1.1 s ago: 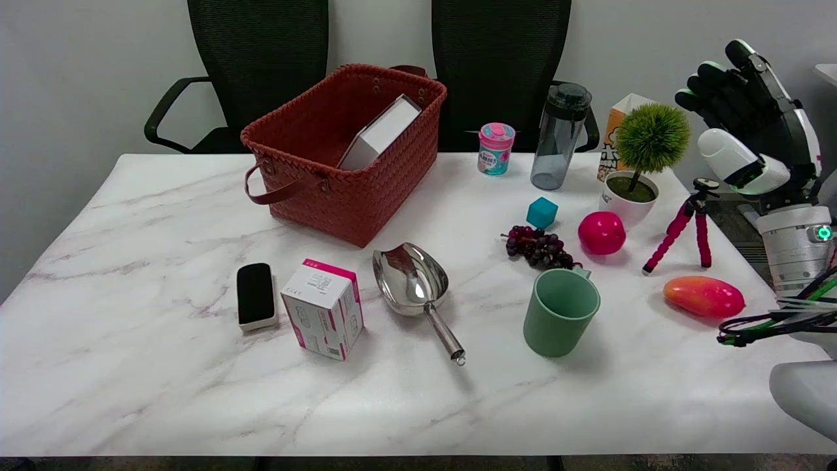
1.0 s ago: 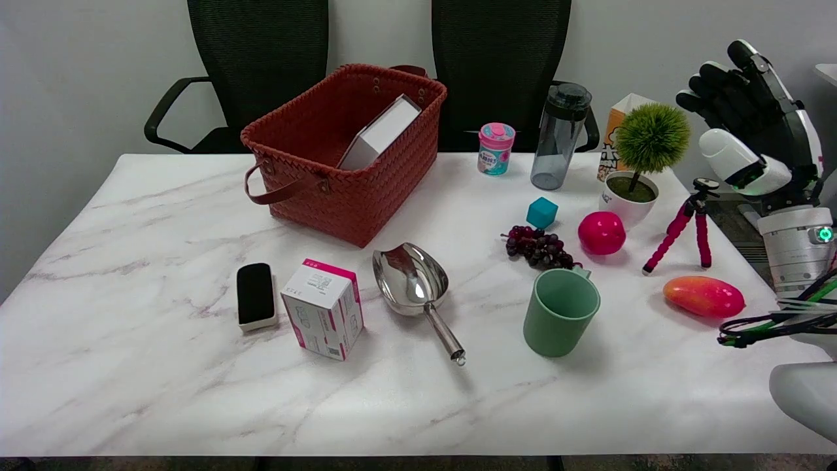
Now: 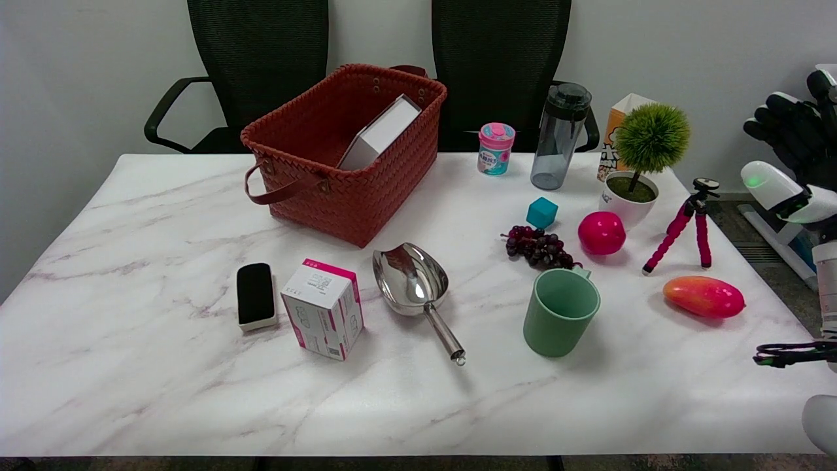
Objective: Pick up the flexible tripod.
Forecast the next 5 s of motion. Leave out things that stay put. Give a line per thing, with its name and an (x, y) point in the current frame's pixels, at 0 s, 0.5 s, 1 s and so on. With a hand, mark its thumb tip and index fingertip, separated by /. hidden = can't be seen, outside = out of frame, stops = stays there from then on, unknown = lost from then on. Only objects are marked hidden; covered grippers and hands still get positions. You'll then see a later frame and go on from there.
five-fingered robot hand: (749, 173)/(816, 77) (753, 182)/(815, 103) (743, 202)/(816, 131) (717, 212)/(781, 153) (694, 218)/(747, 161) (681, 221)/(727, 166) (670, 230)/(718, 175) (662, 232)/(705, 181) (665, 231)/(693, 187) (676, 228)/(684, 195) (683, 218)/(686, 192)

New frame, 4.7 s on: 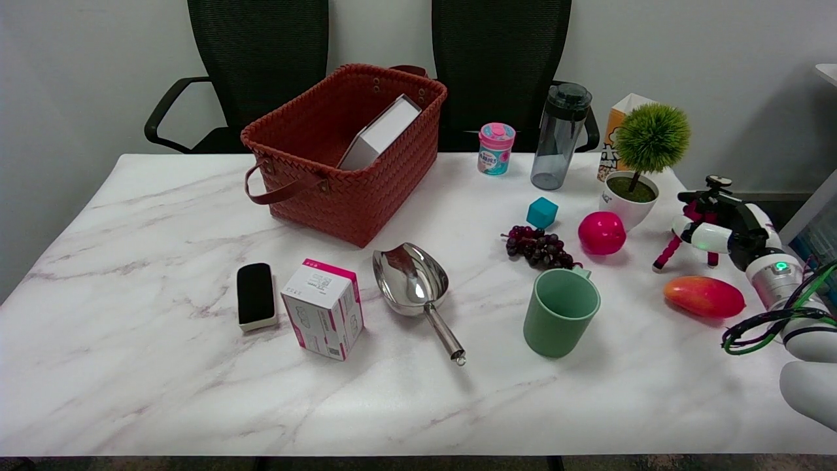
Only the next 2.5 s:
pink and black flexible tripod: (697, 221) (707, 228) (716, 226) (720, 216) stops
five-fingered robot hand: (679, 228)/(683, 196) (685, 212)/(688, 190) (692, 198)/(694, 180) (695, 190)/(699, 170) stops

